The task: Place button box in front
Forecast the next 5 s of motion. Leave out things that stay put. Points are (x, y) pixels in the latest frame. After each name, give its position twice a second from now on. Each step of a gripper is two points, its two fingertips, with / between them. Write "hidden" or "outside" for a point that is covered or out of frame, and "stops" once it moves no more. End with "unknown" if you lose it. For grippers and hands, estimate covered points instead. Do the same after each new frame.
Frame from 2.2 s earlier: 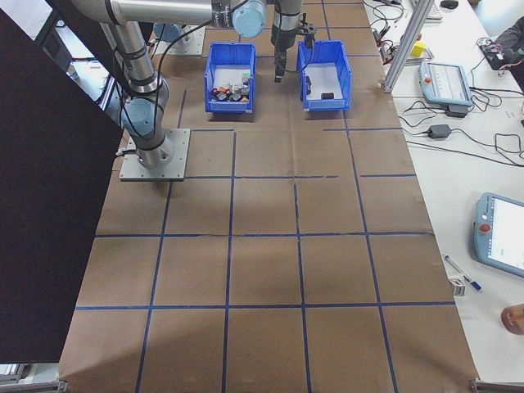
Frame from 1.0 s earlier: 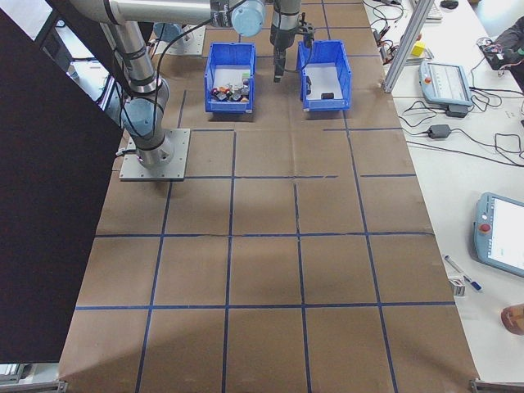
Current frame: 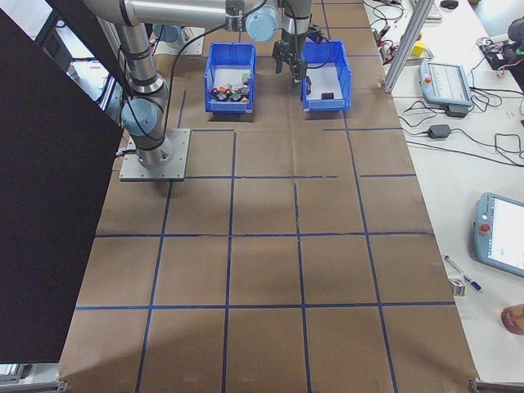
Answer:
blue bin with coloured buttons: (230, 78) (230, 78) (230, 78) (230, 78) (230, 78) (231, 78) (235, 77) (253, 61) (273, 49) (296, 56) (319, 63)
blue bin with dark cylinders: (324, 75) (324, 75) (324, 75) (324, 75) (324, 75) (325, 75) (330, 75) (343, 84) (349, 96) (335, 116) (321, 135)
right gripper: (278, 73)/(297, 81) (290, 64)/(312, 69) (302, 56)/(326, 57) (298, 58)/(322, 59) (295, 60)/(317, 61) (296, 62)/(313, 63) (308, 66)/(312, 66) (320, 75)/(323, 75) (324, 88)/(328, 88) (309, 107)/(312, 107) (293, 126)/(297, 126)
left gripper: outside outside outside outside outside (203, 66)/(221, 66) (216, 66)/(220, 66) (231, 50)/(234, 50) (248, 37)/(251, 37) (271, 43)/(274, 43) (294, 48)/(297, 48)

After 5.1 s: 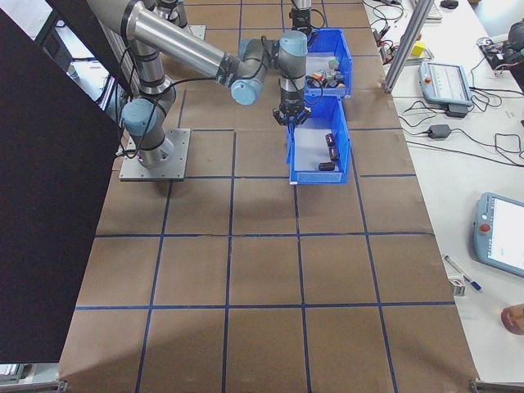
blue bin with coloured buttons: (324, 65) (324, 71) (323, 76) stops
blue bin with dark cylinders: (318, 140) (299, 140) (281, 140) (274, 133) (267, 126) (260, 118) (255, 106) (249, 95) (244, 87) stops
right gripper: (289, 131)/(293, 131) (271, 131)/(275, 131) (253, 130)/(257, 130) (247, 123)/(251, 123) (240, 115)/(244, 115) (234, 107)/(238, 107) (229, 96)/(233, 96) (224, 86)/(228, 86) (219, 77)/(225, 77) (215, 72)/(231, 72) (219, 67)/(240, 69)
left gripper: (299, 49)/(302, 49) (299, 56)/(303, 56) (299, 62)/(303, 62) (292, 45)/(302, 47) (284, 28)/(300, 31) (279, 16)/(300, 20) outside outside outside outside outside

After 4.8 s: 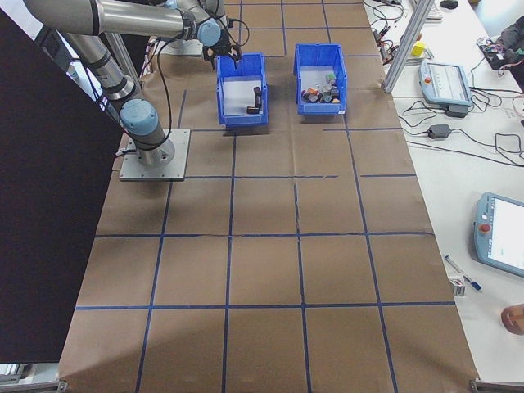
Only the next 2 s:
right gripper: (213, 68)/(236, 68) (231, 66)/(249, 71) (250, 64)/(263, 73) (265, 62)/(274, 75) (273, 63)/(275, 73)

